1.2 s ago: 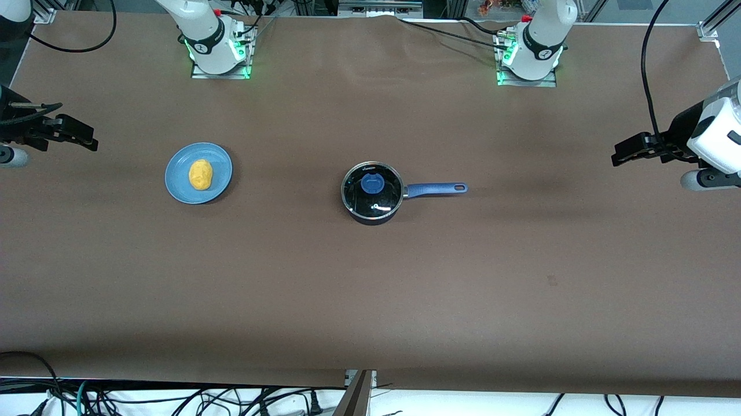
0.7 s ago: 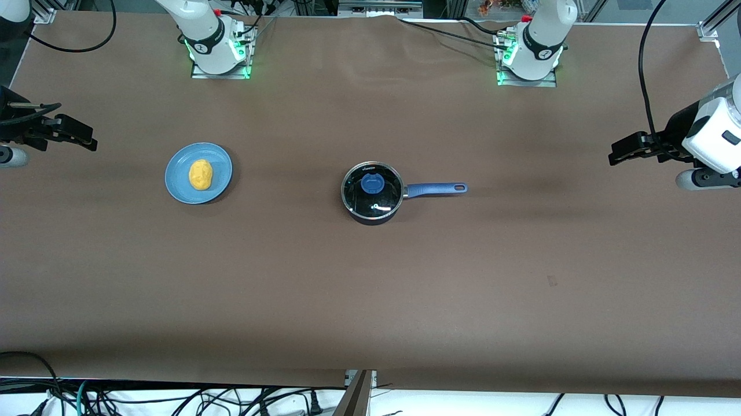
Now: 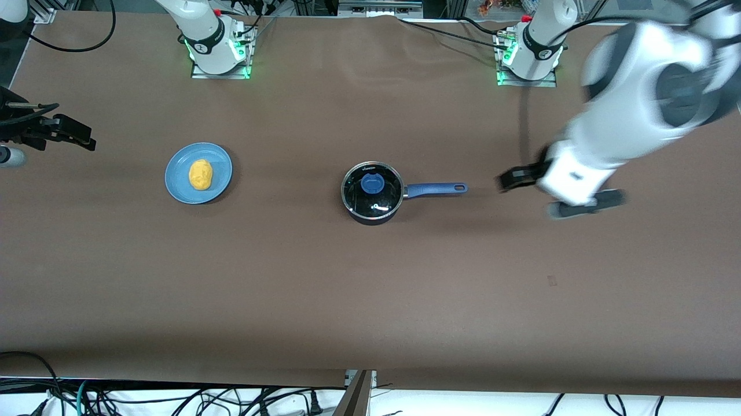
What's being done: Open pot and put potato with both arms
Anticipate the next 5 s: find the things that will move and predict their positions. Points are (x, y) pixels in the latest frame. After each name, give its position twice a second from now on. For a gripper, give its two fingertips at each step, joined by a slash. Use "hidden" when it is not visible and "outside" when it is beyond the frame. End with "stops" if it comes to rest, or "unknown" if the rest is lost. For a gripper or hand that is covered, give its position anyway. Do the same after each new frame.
glass lid with blue knob: (373, 190) (373, 190) (373, 190) (373, 190) (376, 192) (391, 202) (407, 213) (490, 232) (581, 249) (581, 247) (578, 244)
robot's left gripper: (504, 188)/(543, 180) (398, 193)/(432, 182) (370, 190)/(402, 182) (356, 182)/(387, 174) (360, 183)/(382, 178) (360, 184)/(381, 179) (391, 202)/(415, 197) (495, 234)/(521, 236) (580, 242)/(603, 247) (573, 235)/(594, 239) (572, 234)/(602, 239)
robot's right gripper: (47, 146)/(92, 146) (46, 145)/(91, 146) (44, 145)/(89, 146) (43, 145)/(88, 146) (43, 145)/(88, 146) (43, 145)/(88, 146) (54, 135)/(97, 136) (99, 150)/(137, 150) (151, 170)/(183, 168) (175, 176)/(204, 176) (190, 177)/(213, 177)

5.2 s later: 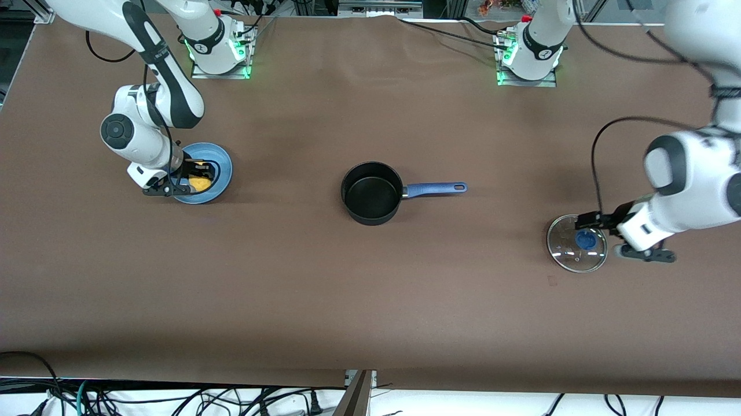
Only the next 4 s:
yellow potato: (200, 174) (257, 181) (314, 188) (362, 193) (372, 193) stops
robot's left gripper: (579, 226)/(610, 230) (620, 186)/(660, 187) (641, 173)/(684, 172) (629, 167)/(673, 165) (638, 166)/(681, 163) stops
robot's right gripper: (192, 178)/(210, 178) (184, 168)/(206, 168) (267, 175)/(290, 175) (355, 194)/(376, 195) (361, 193)/(381, 194) (356, 195)/(386, 197) (288, 190)/(325, 194) (184, 193)/(227, 191) (99, 173)/(141, 169)

